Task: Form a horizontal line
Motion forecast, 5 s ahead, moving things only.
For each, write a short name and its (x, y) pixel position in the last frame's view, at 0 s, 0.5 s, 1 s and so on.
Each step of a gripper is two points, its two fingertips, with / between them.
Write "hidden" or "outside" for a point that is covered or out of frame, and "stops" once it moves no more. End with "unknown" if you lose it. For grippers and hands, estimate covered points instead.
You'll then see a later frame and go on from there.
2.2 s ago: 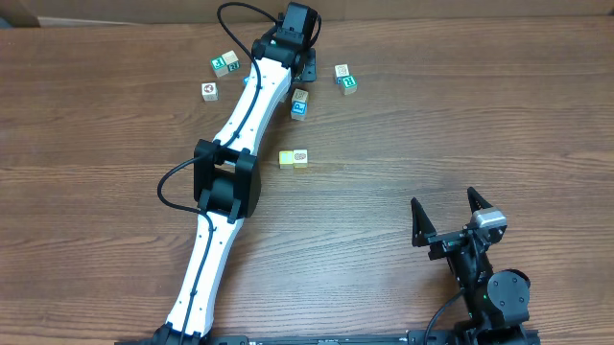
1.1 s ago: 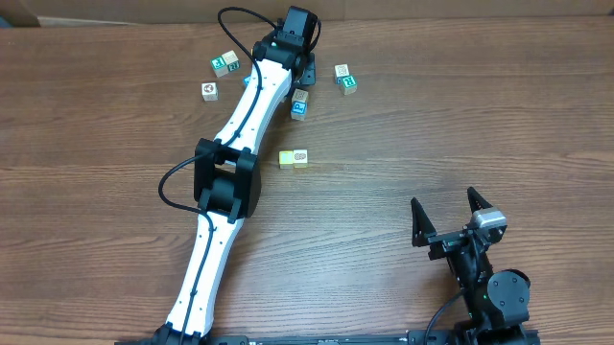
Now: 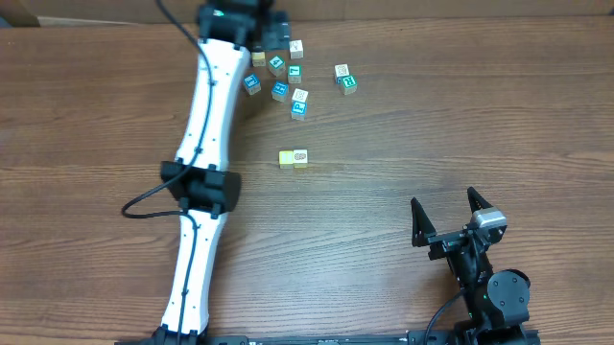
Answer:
robot's left gripper: (227, 43)/(271, 35) (157, 67)/(201, 52) stops
robot's right gripper: (418, 200)/(467, 189) (427, 195)/(478, 189) (409, 207)/(455, 195) (435, 156)/(491, 146) (394, 25)/(448, 25) (356, 48)/(395, 51) (329, 63)/(370, 55) (329, 69)/(361, 62) (334, 78)/(356, 73) (335, 74)/(353, 69) (340, 69)/(349, 66)

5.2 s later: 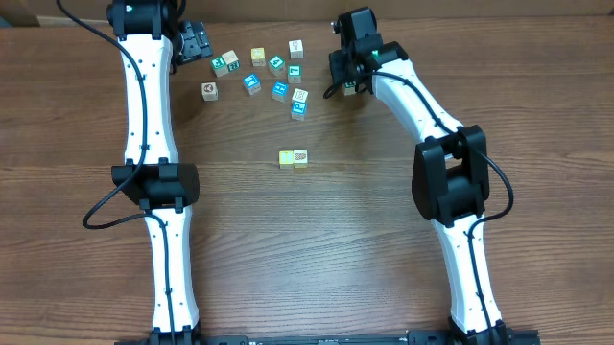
white-topped block with blue side: hidden hidden (338, 117) (334, 128) (334, 128) (335, 128) (336, 128) (341, 133) (346, 138) (343, 144) (326, 150)
robot's right gripper: (341, 65)/(350, 63) (350, 82)/(359, 80) (331, 114)/(339, 113) (327, 128)/(348, 125) (331, 102)/(370, 98) (324, 120)/(360, 117) (333, 124)/(352, 122) (337, 127)/(351, 126) (343, 134)/(352, 133) (342, 140)/(350, 141) (323, 149)/(331, 149)

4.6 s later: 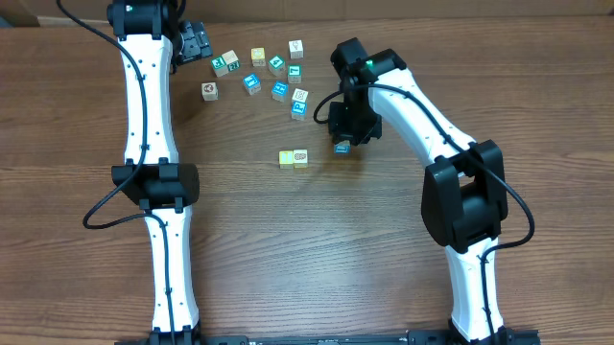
white-topped block with blue side: (342, 145) (322, 151) (321, 150) (322, 152) (324, 154) (327, 154) (328, 153) (326, 154) (323, 154) (319, 155) (318, 155)
robot's right gripper: (338, 142)/(346, 142) (320, 149)/(329, 149) (318, 146)/(327, 146) (323, 153)/(331, 153) (319, 152)/(334, 152) (333, 139)/(349, 142) (343, 150)/(355, 152) (341, 149)/(352, 151) (334, 154)/(345, 155) stops

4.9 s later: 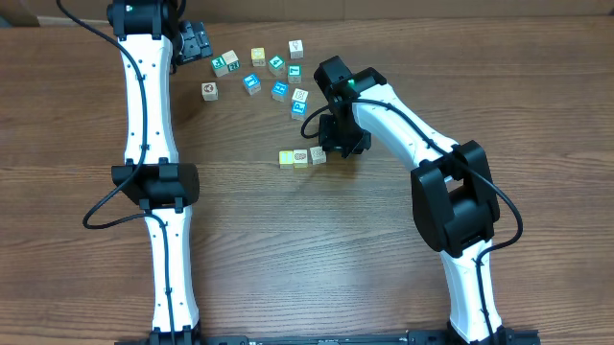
robot's right gripper: (331, 150)/(345, 150) (331, 154)/(345, 154) (328, 156)/(343, 157) (328, 144)/(345, 144) (327, 147)/(344, 147) (328, 133)/(345, 134) (327, 132)/(327, 132) (316, 137)/(316, 137) (311, 135)/(311, 135) (315, 142)/(315, 142) (318, 145)/(318, 145)

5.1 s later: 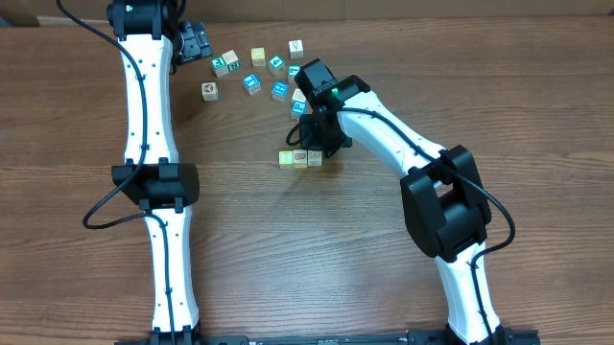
robot's right gripper: (318, 146)/(318, 146) (318, 146)/(318, 146) (345, 142)/(347, 143) (331, 156)/(333, 156) (328, 156)/(330, 156) (328, 155)/(330, 156) (327, 155)/(330, 155) (327, 155)/(330, 155) (334, 155)/(338, 156) (330, 52)/(340, 54) (293, 75)/(318, 77)

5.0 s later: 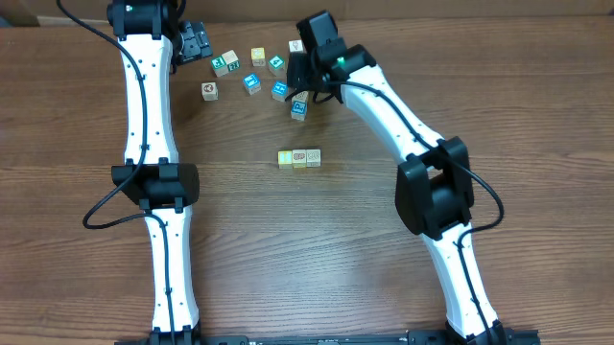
white picture block: (300, 98) hidden hidden hidden (328, 99) (342, 110) (350, 140) (352, 148) stops
robot's right gripper: (293, 75)/(318, 77) (294, 93)/(316, 94) (304, 99)/(319, 100) (318, 95)/(336, 95) (323, 91)/(332, 91) (344, 108)/(354, 108) (349, 136)/(359, 136) (344, 142)/(362, 141) (342, 129)/(358, 130) (335, 135)/(335, 135) (336, 143)/(336, 143)

